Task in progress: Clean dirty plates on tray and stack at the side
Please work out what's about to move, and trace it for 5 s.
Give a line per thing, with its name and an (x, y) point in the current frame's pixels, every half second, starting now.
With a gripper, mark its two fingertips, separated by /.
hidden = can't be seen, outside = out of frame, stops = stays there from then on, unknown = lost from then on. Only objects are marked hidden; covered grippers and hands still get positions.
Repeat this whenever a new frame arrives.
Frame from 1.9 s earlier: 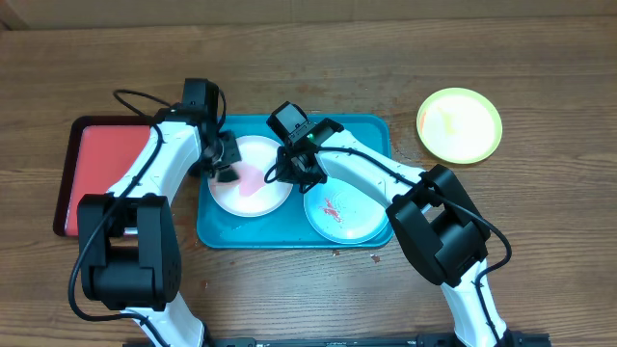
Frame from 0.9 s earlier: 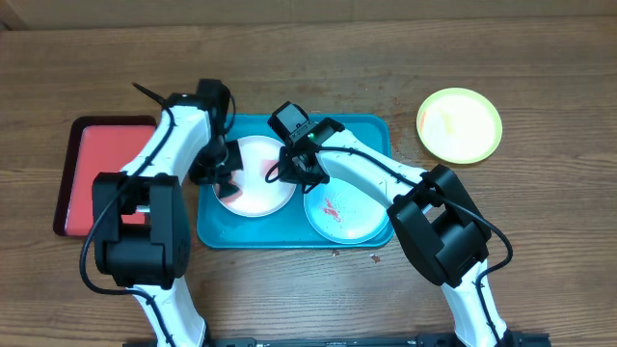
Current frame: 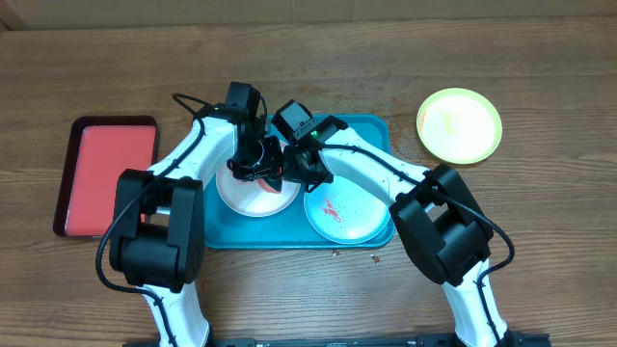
pale pink plate: (257, 176) (256, 175) (252, 173) (260, 156) (261, 125) (262, 123) (289, 115) (422, 92) (461, 114) (459, 123) (459, 123)
green and pink sponge: (268, 175) (238, 191) (217, 165) (159, 159) (103, 180) (103, 180) (104, 181) (104, 181) (105, 179) (109, 175) (114, 173)
robot's left gripper: (276, 174)/(276, 174) (236, 193)/(237, 193) (212, 159)/(212, 158) (149, 153)/(149, 153) (98, 175)/(98, 175) (98, 175)/(99, 175) (99, 176)/(100, 176) (99, 176)/(99, 176) (100, 175)/(100, 175) (104, 171)/(105, 171) (110, 168)/(110, 168)
robot's right gripper: (302, 175)/(302, 175) (300, 175)/(300, 175) (296, 173)/(296, 173) (301, 141)/(301, 141) (285, 108)/(285, 108) (275, 103)/(275, 103) (313, 102)/(313, 102) (466, 101)/(467, 101) (500, 124)/(503, 127) (423, 125)/(445, 132) (357, 179)/(378, 166)

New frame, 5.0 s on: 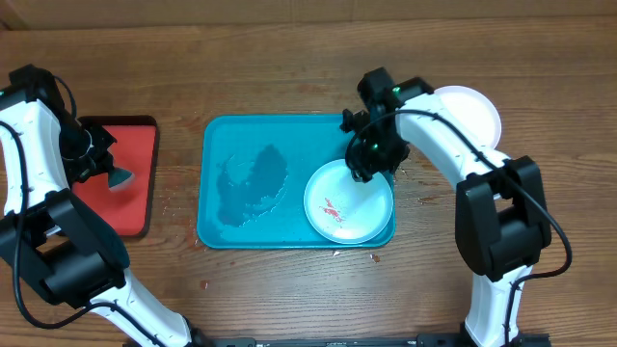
light blue plate: (348, 200) (348, 200) (348, 200) (335, 201) (320, 193) (306, 183) (292, 173) (285, 169) stops
green and pink sponge: (114, 173) (114, 173) (114, 173) (114, 173) (142, 165) (177, 155) (213, 145) (263, 158) (278, 170) (264, 165) (283, 166)
robot's left gripper: (110, 168)/(110, 168) (110, 168)/(110, 167) (110, 168)/(110, 167) (110, 168)/(110, 167) (110, 167)/(110, 167) (130, 154)/(131, 154) (201, 141)/(201, 141) (271, 156)/(271, 156) (279, 167)/(279, 167) (242, 173)/(243, 173) (292, 160)/(292, 160)
robot's right gripper: (357, 179)/(378, 166) (362, 181)/(381, 168) (362, 181)/(379, 169) (360, 182)/(369, 178) (363, 188)/(376, 184) (357, 179)/(358, 179) (335, 168)/(335, 168) (326, 166)/(326, 166) (326, 167)/(327, 167) stops

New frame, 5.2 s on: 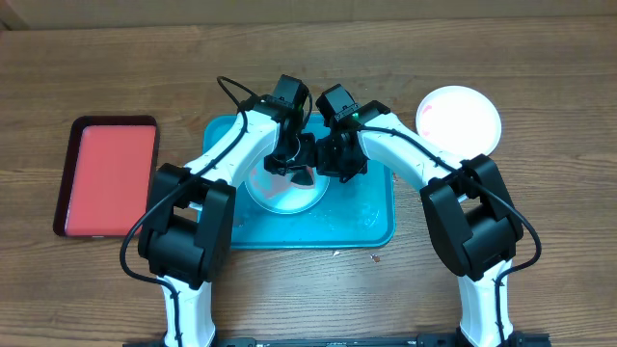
light blue plate: (287, 173) (284, 173) (283, 171) (282, 171) (281, 172) (275, 163) (268, 152) (260, 141) (276, 133) (326, 114) (377, 95)
green and pink sponge: (301, 171) (276, 179) (264, 165) (271, 176) (277, 188) (229, 189) (167, 187) (105, 186) stops
robot's left gripper: (302, 168)/(302, 168) (267, 176)/(267, 176) (269, 158)/(269, 158) (304, 172)/(305, 172) (284, 189)/(284, 189) (225, 161)/(225, 161) (179, 148)/(179, 148) (99, 182)/(100, 182) stops
robot's right gripper: (329, 172)/(329, 172) (327, 173)/(327, 173) (326, 172)/(326, 172) (329, 172)/(329, 172) (326, 173)/(326, 173) (323, 175)/(324, 175) (310, 165)/(310, 165) (291, 125)/(292, 125) (276, 123)/(276, 123) (277, 131)/(277, 131) (429, 91)/(429, 91)

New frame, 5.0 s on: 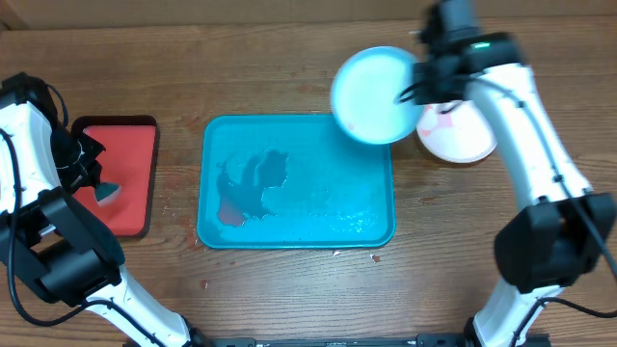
light blue plate: (377, 95) (424, 109) (461, 121) stops
green and pink sponge: (101, 187) (101, 187) (102, 185) (106, 178) (117, 173) stops
robot's left gripper: (96, 183)/(96, 183) (96, 183)/(96, 183) (97, 182)/(97, 182) (94, 168)/(95, 168) (104, 177)/(125, 156) (90, 168)/(112, 140) (68, 160)/(108, 126) (103, 220)/(158, 197) (107, 226)/(162, 203) stops
robot's right gripper: (429, 91)/(429, 91) (495, 119)/(495, 119) (484, 121)/(515, 140) (440, 125)/(473, 146) (375, 121)/(414, 123) (376, 135)/(420, 123) (425, 183)/(480, 167) (416, 191)/(467, 177) (409, 188)/(459, 177) (404, 189)/(453, 180) (408, 195)/(455, 180)

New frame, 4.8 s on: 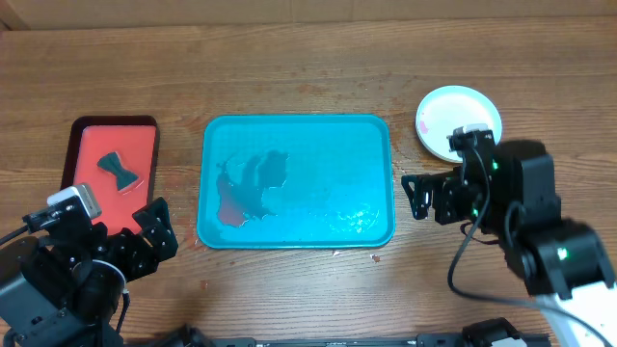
robot's left gripper: (108, 226)/(162, 203) (108, 227)/(162, 203) (108, 226)/(162, 203) (108, 227)/(162, 203) (108, 227)/(162, 203) (108, 227)/(162, 203) (126, 222)/(182, 206) (170, 198)/(225, 213) (167, 201)/(223, 212) (147, 201)/(202, 197) (153, 209)/(204, 202)
robot's right gripper: (403, 181)/(452, 171) (410, 209)/(457, 189) (425, 200)/(474, 183) (438, 196)/(489, 191) stops

